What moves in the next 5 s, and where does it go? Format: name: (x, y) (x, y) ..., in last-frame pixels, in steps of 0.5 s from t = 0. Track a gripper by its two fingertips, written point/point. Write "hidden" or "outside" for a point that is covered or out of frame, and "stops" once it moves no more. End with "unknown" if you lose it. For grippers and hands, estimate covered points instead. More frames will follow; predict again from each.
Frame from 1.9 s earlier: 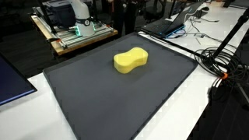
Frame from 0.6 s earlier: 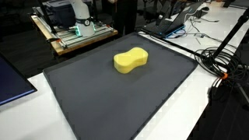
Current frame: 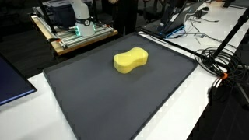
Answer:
gripper: (159, 31)/(162, 29) (151, 39)/(160, 35) (139, 49)/(152, 45) (132, 54)/(146, 50) (123, 53)/(138, 49) (117, 43)/(132, 41) (114, 38)/(128, 37) (114, 39)/(129, 38) (121, 45)/(135, 43) (123, 55)/(136, 53) (122, 61)/(135, 59)

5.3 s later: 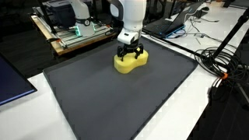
gripper: (123, 61)/(135, 59) (126, 61)/(133, 60) (130, 61)/(130, 61) (130, 61)/(130, 61) (129, 61)/(129, 60) (129, 60)/(129, 60) (125, 57)/(131, 56) (122, 50)/(136, 48) (124, 44)/(139, 44) (129, 42)/(143, 46) (132, 44)/(145, 50)

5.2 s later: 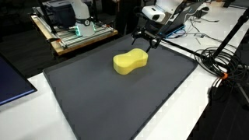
gripper: (133, 45)/(146, 52) (136, 49)/(149, 57) (136, 52)/(147, 61) (134, 52)/(145, 61) (127, 52)/(141, 60) (114, 54)/(130, 58) (105, 54)/(121, 52) (104, 56)/(117, 49) (104, 59)/(116, 51) (104, 62)/(115, 55) (100, 60)/(111, 54)

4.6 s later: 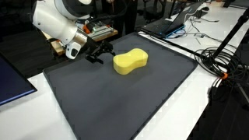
gripper: (103, 63)/(114, 55) (99, 59)/(111, 53) (104, 48)/(117, 41) (112, 41)/(125, 36) (117, 32)/(130, 29) (127, 18)/(137, 18) (134, 17)/(142, 18) (134, 17)/(141, 18) (140, 26)/(145, 26) (141, 39)/(145, 38) (139, 49)/(143, 49)

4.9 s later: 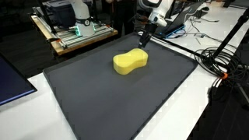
gripper: (140, 48)/(143, 47) (138, 54)/(142, 54) (138, 54)/(142, 55) (138, 55)/(142, 56) (137, 55)/(142, 57) (138, 56)/(140, 57) stops

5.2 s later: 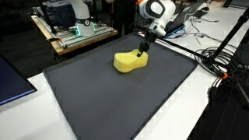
gripper: (138, 57)/(139, 57) (138, 57)/(139, 58) (138, 58)/(139, 58) (138, 57)/(139, 58) (136, 57)/(140, 58) (135, 55)/(139, 56) (138, 46)/(142, 46) (138, 36)/(143, 35) (142, 27)/(145, 27) (150, 28)/(151, 30) (154, 35)/(153, 38)

